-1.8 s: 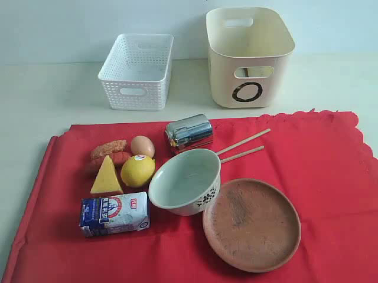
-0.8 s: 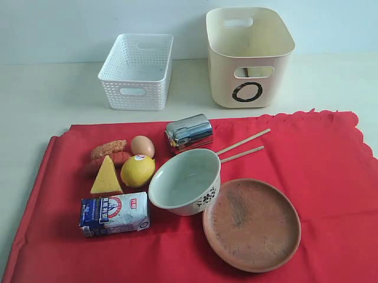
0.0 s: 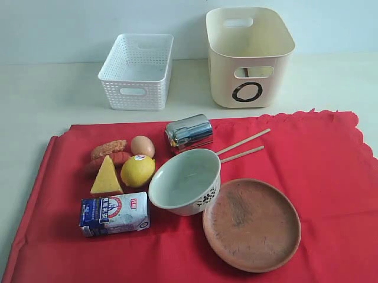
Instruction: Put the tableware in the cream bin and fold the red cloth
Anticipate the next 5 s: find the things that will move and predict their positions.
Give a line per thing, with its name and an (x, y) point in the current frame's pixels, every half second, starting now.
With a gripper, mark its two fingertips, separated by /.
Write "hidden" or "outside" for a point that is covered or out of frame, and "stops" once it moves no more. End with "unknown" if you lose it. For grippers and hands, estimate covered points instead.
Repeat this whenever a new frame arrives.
blue and white milk carton: (115, 214) (115, 214) (115, 214) (115, 214) (115, 214) (115, 214) (115, 214) (115, 214) (114, 213) (113, 212) (101, 193)
robot's right gripper: outside outside (373, 178)/(373, 178) (303, 182)/(303, 182) (237, 130)/(239, 130) (162, 148)/(186, 138) (100, 170)/(126, 147) (106, 204)/(126, 169) (116, 237)/(122, 198) (116, 232)/(120, 202) (98, 219)/(107, 188)

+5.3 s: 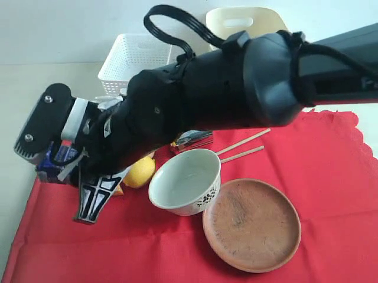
blue and white milk carton: (83, 166) (59, 61) (95, 33) (114, 35) (121, 41) (121, 42) (131, 37) (159, 21) (155, 34) (141, 44) (141, 84)
white perforated basket: (136, 72) (136, 72) (136, 72) (136, 72) (136, 72) (136, 72) (136, 72) (136, 72) (136, 72) (138, 73) (143, 77)
robot's right gripper: (76, 185)/(88, 154) (47, 73)/(69, 47) (85, 35)/(108, 22) (110, 50)/(131, 41) (112, 50)/(132, 41) (112, 50)/(132, 41) (109, 55)/(130, 46) (151, 30)/(170, 21) (147, 44)/(166, 35) (133, 40)/(153, 28) (126, 38)/(157, 19)

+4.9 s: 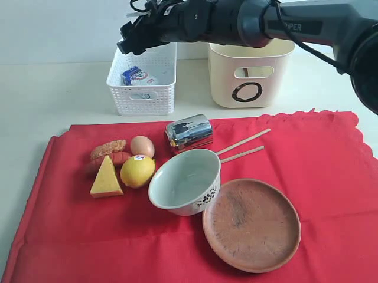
yellow lemon: (138, 171) (138, 171) (138, 171) (138, 171) (138, 171) (138, 171) (138, 171) (134, 145) (136, 100) (145, 58) (150, 58)
robot's right gripper: (126, 36)/(157, 18) (122, 38)/(153, 19) (128, 59)/(157, 36) (119, 118)/(140, 89) (127, 179)/(141, 147) (132, 190)/(145, 160) (134, 188)/(145, 162) (124, 163)/(135, 136) (114, 111)/(136, 88) (128, 52)/(157, 39) (139, 68)/(165, 55)

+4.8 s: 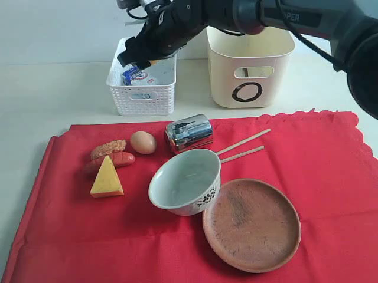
yellow lemon: (149, 54) (152, 63) (154, 75) (155, 93) (155, 93) hidden hidden hidden hidden hidden (155, 93)
brown egg: (143, 143) (143, 143) (143, 143) (143, 143) (143, 143) (143, 143) (143, 143) (143, 143) (143, 139) (141, 131) hidden
robot's right gripper: (134, 61)/(161, 48) (140, 75)/(166, 63) (138, 76)/(167, 62) (142, 78)/(174, 64) (132, 94)/(161, 77) (133, 134)/(155, 113) (133, 154)/(149, 129) (137, 154)/(148, 137) (137, 153)/(148, 136) (129, 129)/(141, 111) (114, 69)/(134, 56)

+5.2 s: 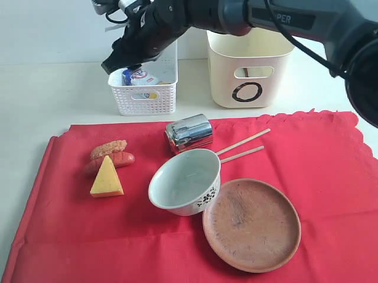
breaded fried nugget: (109, 149) (109, 149) (109, 149) (109, 149) (109, 149) (109, 149) (109, 149) (109, 149) (113, 134) (119, 96) (128, 77)
robot's right gripper: (123, 62)/(143, 48) (146, 70)/(166, 57) (144, 70)/(165, 57) (144, 76)/(171, 60) (132, 73)/(162, 60) (92, 127)/(120, 109) (95, 148)/(121, 130) (97, 157)/(120, 139) (95, 148)/(118, 130) (101, 103)/(126, 84) (127, 69)/(152, 53)

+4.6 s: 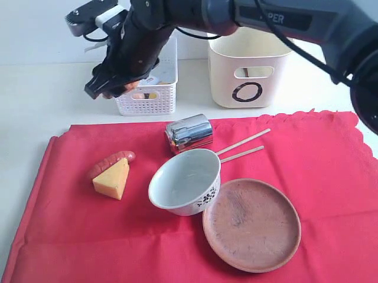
breaded fried nugget: (120, 88) (130, 74) (138, 69) (143, 77) (149, 86) (150, 87) (150, 87) (150, 87) (150, 87) hidden hidden
robot's right gripper: (108, 93)/(133, 75) (128, 67)/(152, 51) (131, 68)/(153, 49) (139, 66)/(161, 48) (141, 81)/(165, 59) (145, 83)/(174, 65) (132, 88)/(165, 73) (103, 147)/(132, 123) (92, 170)/(122, 143) (101, 194)/(129, 168) (103, 196)/(130, 171)

